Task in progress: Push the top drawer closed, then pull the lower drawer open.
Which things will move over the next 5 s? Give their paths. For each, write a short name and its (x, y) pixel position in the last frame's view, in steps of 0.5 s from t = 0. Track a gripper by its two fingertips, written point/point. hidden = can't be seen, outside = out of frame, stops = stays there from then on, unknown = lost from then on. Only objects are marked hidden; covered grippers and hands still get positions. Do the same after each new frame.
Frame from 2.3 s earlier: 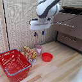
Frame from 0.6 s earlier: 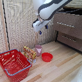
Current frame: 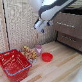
brown fabric drawer: (68, 24) (68, 24) (68, 24) (68, 24) (68, 24) (68, 24) (68, 24) (68, 24) (68, 24) (69, 23) (70, 22)
gripper: (48, 26)/(44, 31) (50, 23)/(46, 30) (51, 22)/(47, 29) (53, 22)/(49, 30) (55, 22)/(52, 30) (57, 23)/(54, 31) (60, 24)/(57, 32) (64, 23)/(61, 31) (68, 22)/(65, 30) (70, 21)/(68, 28) (71, 21)/(70, 24)

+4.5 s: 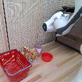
brown fabric drawer: (69, 23) (70, 22) (73, 21) (74, 20) stops
gripper: (70, 21)/(68, 28) (71, 21)/(70, 24) (74, 21)/(74, 22) (78, 19)/(77, 20) (78, 19)/(78, 20) (78, 17)/(76, 21) (77, 16)/(74, 23) (73, 19)/(70, 26) (70, 24)/(67, 30) (67, 30)/(64, 36) (66, 33)/(64, 39)

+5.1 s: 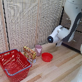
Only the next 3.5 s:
brown fabric drawer: (70, 39) (70, 39) (70, 39) (70, 39) (70, 39) (69, 39) (68, 41) (67, 42)
gripper: (66, 34)/(64, 40) (67, 36)/(65, 42) (69, 36)/(67, 41) (68, 37)/(66, 42) (67, 37)/(67, 39) (66, 38)/(66, 39) (63, 39)/(63, 40) (61, 40)/(60, 41)

